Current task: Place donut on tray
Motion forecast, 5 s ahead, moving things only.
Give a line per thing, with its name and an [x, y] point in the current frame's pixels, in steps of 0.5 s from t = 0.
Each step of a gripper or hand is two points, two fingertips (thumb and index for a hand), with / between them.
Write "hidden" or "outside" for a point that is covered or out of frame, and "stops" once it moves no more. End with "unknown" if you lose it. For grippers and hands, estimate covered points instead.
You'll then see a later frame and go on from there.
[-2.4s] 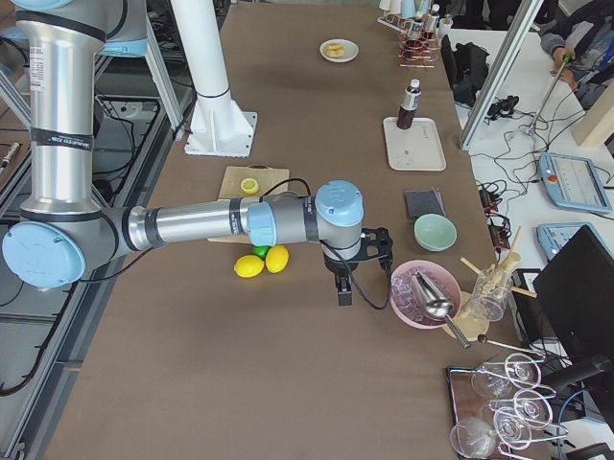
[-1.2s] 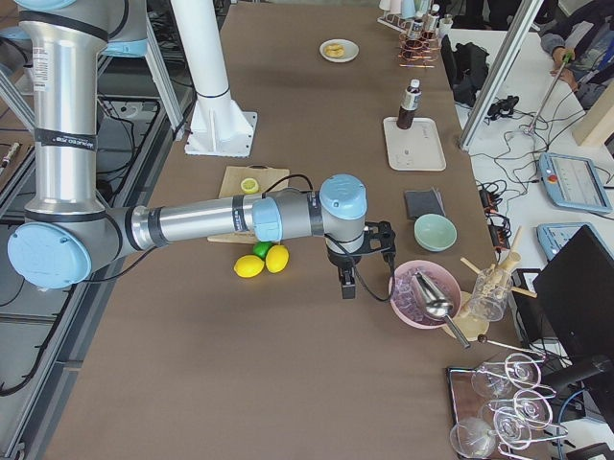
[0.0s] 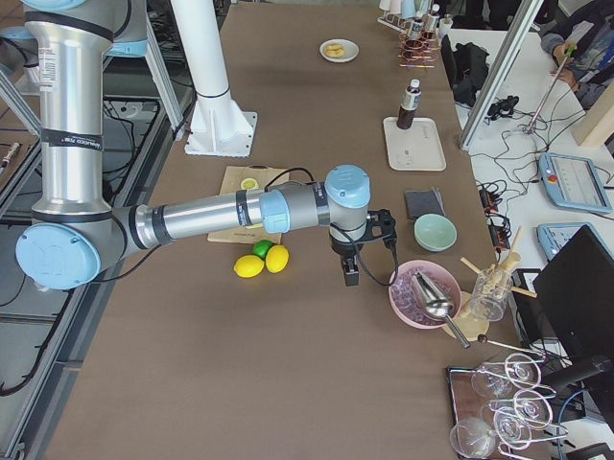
white plate: [339, 50] [339, 50] [339, 50] [339, 50] [339, 50] [338, 49] [337, 49] [343, 53] [350, 60] [352, 75] [354, 91]
hand on the left: [573, 47]/[566, 55] [558, 43]/[550, 50] [561, 46]/[554, 54] [565, 51]/[560, 58] [550, 51]/[546, 58] [545, 51]/[541, 57] [545, 52]/[540, 57] outside outside outside outside
robot's left gripper: outside/[326, 0] [331, 9]/[326, 16] [333, 25]/[329, 33] [340, 35]/[337, 42] [341, 39]/[339, 46] [340, 44]/[338, 50] [339, 47]/[338, 50] [340, 51]/[340, 51] [349, 52]/[349, 52] [355, 63]/[355, 63] [351, 82]/[351, 82]
robot's right gripper: [344, 251]/[350, 282] [341, 240]/[347, 271] [337, 232]/[345, 262] [336, 228]/[345, 258] [335, 228]/[343, 257] [335, 228]/[343, 257] [334, 227]/[342, 256] [334, 226]/[342, 256] [334, 226]/[342, 255] [341, 213]/[347, 242] [352, 174]/[352, 199]

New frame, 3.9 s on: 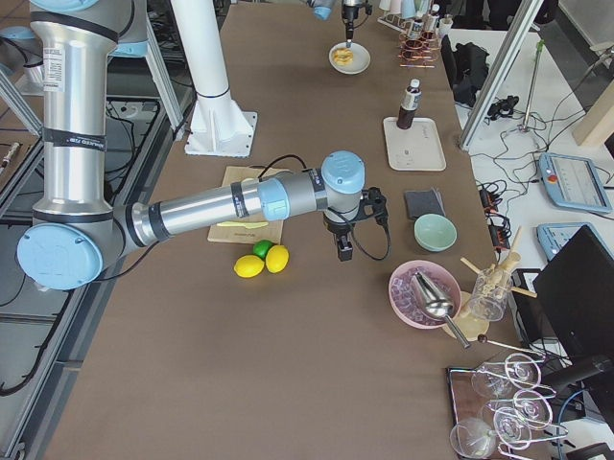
white plate: [349, 57] [351, 73] [354, 88] [356, 104] [349, 112] [342, 119] [338, 122] [336, 122] [345, 127] [355, 132] [370, 138]
golden donut: [342, 57] hidden hidden hidden hidden hidden hidden hidden hidden hidden [371, 133]
robot's left gripper: [347, 52]/[347, 52] [355, 60]/[355, 60] [352, 79]/[352, 79] [339, 95]/[340, 95] [330, 103]/[330, 103] [322, 109]/[322, 109] [319, 107]/[320, 107] [319, 107]/[319, 107] [319, 107]/[320, 107] [319, 102]/[327, 104] [323, 97]/[333, 99]
robot's right gripper: [334, 226]/[342, 255] [338, 218]/[345, 247] [352, 178]/[352, 204] [351, 147]/[347, 170] [345, 128]/[341, 150] [340, 124]/[336, 146] [337, 126]/[333, 146] [333, 133]/[332, 138] [333, 135]/[333, 136] [337, 139]/[336, 140] [362, 144]/[362, 146]

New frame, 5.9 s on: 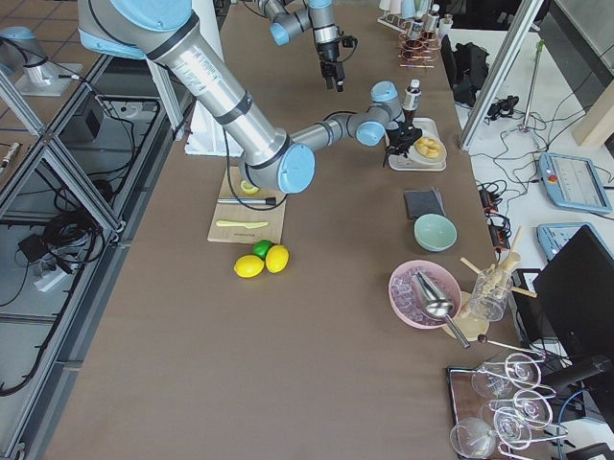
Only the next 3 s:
robot's left gripper: [330, 92]/[339, 95] [332, 92]/[341, 95] [339, 83]/[346, 87] [350, 50]/[352, 60] [360, 19]/[357, 30] outside outside
robot's right gripper: [407, 156]/[406, 157] [411, 150]/[407, 153] [419, 135]/[406, 151] [414, 156]/[410, 177] [410, 202]/[412, 229] [401, 248]/[410, 280] [395, 268]/[405, 303]

